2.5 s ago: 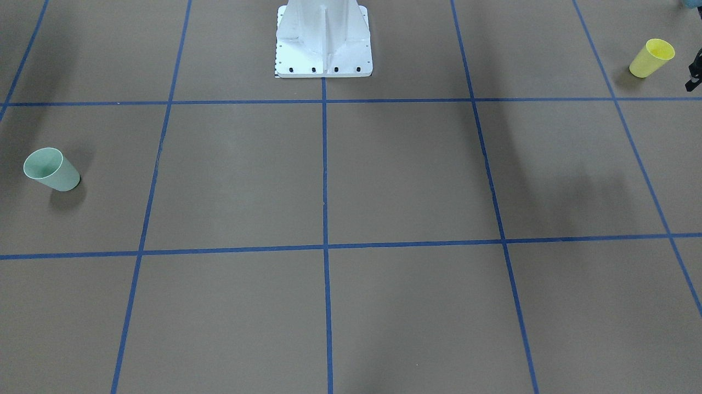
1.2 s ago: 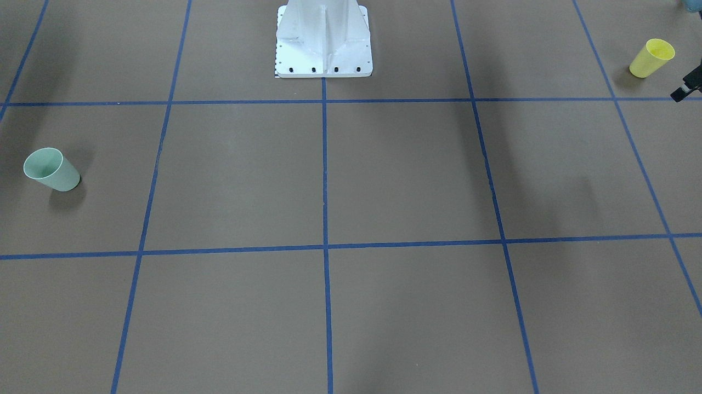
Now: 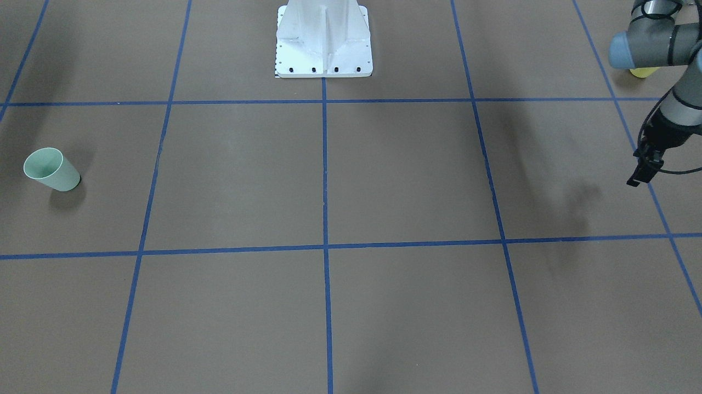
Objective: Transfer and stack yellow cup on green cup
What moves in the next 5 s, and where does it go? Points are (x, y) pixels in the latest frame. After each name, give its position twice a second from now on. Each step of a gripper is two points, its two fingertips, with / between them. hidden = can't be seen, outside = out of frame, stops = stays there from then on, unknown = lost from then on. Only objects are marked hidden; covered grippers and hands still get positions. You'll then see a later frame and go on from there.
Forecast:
yellow cup: (652, 58) (652, 58) (652, 58) (652, 58) (652, 58) (652, 58) (652, 58) (652, 58) (652, 58) (658, 50) (665, 43)
robot's left gripper: (638, 157)/(632, 183) (649, 126)/(646, 155) (656, 96)/(660, 127) (635, 65)/(649, 94) (628, 58)/(647, 83) (629, 60)/(651, 82) (633, 57)/(657, 78) (633, 53)/(658, 73) (635, 51)/(659, 71) (633, 48)/(656, 67) (650, 38)/(667, 52)

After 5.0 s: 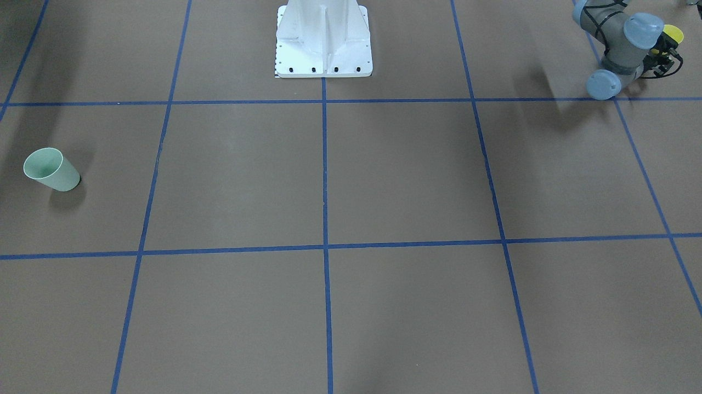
yellow cup: (664, 43) (681, 47) (694, 54) (648, 103) (602, 152) (498, 170) (354, 166) (296, 165) (290, 161) (290, 154) (289, 146)
robot's left gripper: (648, 40)/(666, 54) (669, 26)/(683, 43) (697, 50)/outside (671, 119)/(667, 142) (583, 179)/(564, 198) (450, 193)/(417, 195) (334, 195)/(305, 181) (302, 190)/(278, 171) (299, 189)/(278, 170) (303, 183)/(282, 164) (297, 172)/(277, 153)
robot's right gripper: outside outside outside outside outside outside outside (139, 154)/(95, 179) (253, 134)/(213, 161) (272, 142)/(240, 160) (282, 153)/(250, 167)

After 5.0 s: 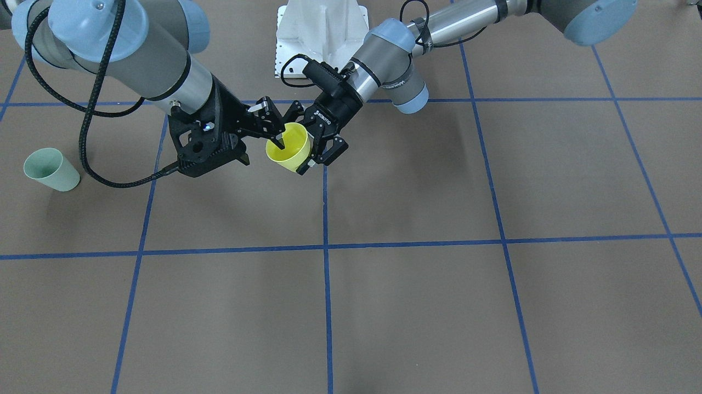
yellow cup: (290, 147) (286, 142) (283, 138) (280, 135) (279, 135) (277, 135) (269, 134) (260, 133) (180, 148) (93, 142) (13, 129)
robot's left gripper: (297, 172)/(277, 153) (290, 163)/(270, 143) (288, 161)/(267, 141) (288, 161)/(268, 142) (287, 161)/(265, 142) (285, 160)/(263, 141) (284, 159)/(262, 139) (287, 153)/(257, 126) (293, 155)/(262, 127) (326, 189)/(286, 166) (341, 209)/(299, 189)
robot's right gripper: (282, 152)/(250, 166) (283, 157)/(253, 170) (285, 146)/(255, 160) (279, 142)/(250, 155) (280, 137)/(251, 151) (278, 138)/(257, 148) (273, 141)/(261, 146) (254, 147)/(252, 148) (174, 163)/(171, 163) (49, 148)/(47, 148) outside

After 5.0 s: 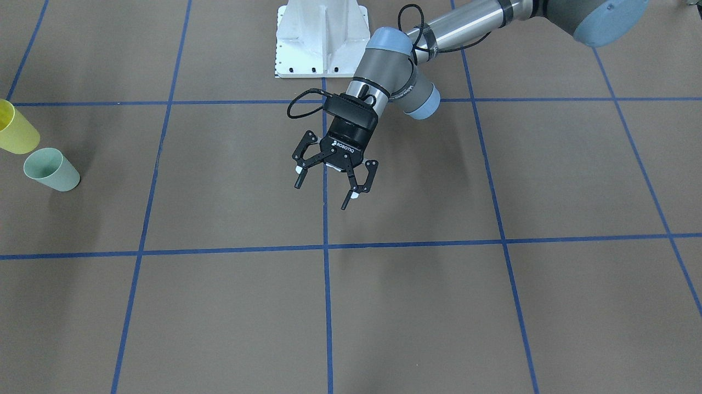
yellow cup: (13, 128) (18, 140) (23, 151) (25, 151) (28, 152) (32, 155) (37, 159) (43, 163) stops
robot's left gripper: (341, 209)/(299, 189) (339, 208)/(296, 188) (337, 207)/(295, 187) (336, 206)/(294, 186) (335, 205)/(292, 185) (334, 205)/(291, 184) (340, 209)/(297, 189) (454, 271)/(408, 261) (591, 286)/(539, 282) (696, 227)/(645, 222) outside
robot's right gripper: outside outside (3, 153)/(2, 153) (10, 152)/(8, 152) (11, 153)/(9, 153) (10, 155)/(8, 155) (22, 154)/outside (5, 160)/outside outside outside outside

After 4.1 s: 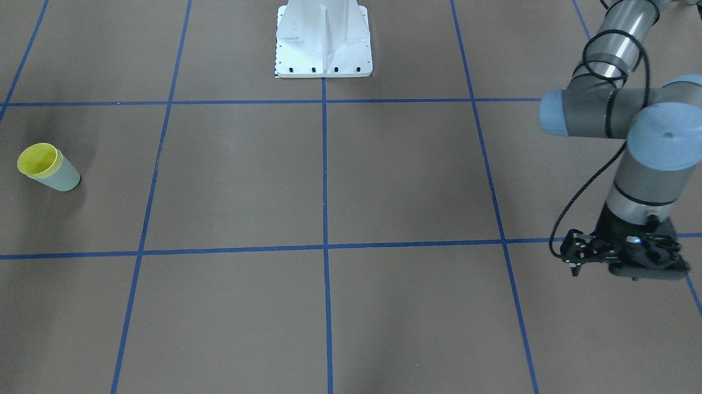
robot's left gripper: (625, 277)/(571, 272) outside/(679, 196) outside outside outside outside outside outside outside outside outside

